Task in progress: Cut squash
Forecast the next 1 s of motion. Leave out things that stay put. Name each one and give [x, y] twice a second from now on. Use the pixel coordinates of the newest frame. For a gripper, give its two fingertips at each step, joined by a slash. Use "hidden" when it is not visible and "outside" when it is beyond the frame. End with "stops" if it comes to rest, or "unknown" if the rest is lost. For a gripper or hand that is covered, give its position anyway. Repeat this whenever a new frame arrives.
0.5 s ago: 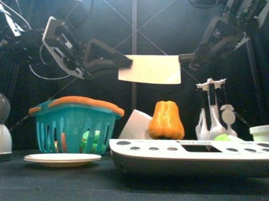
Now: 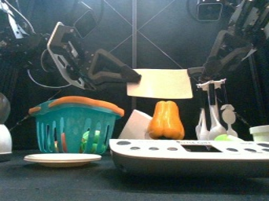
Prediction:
toy cleaver with dark handle: [164, 83] [164, 85] [163, 102]
left gripper: [141, 78]/[139, 79] [140, 79]/[138, 81] [139, 95]/[136, 96]
right gripper: [202, 82]/[200, 78] [206, 86]/[203, 82] [210, 106]/[207, 102]

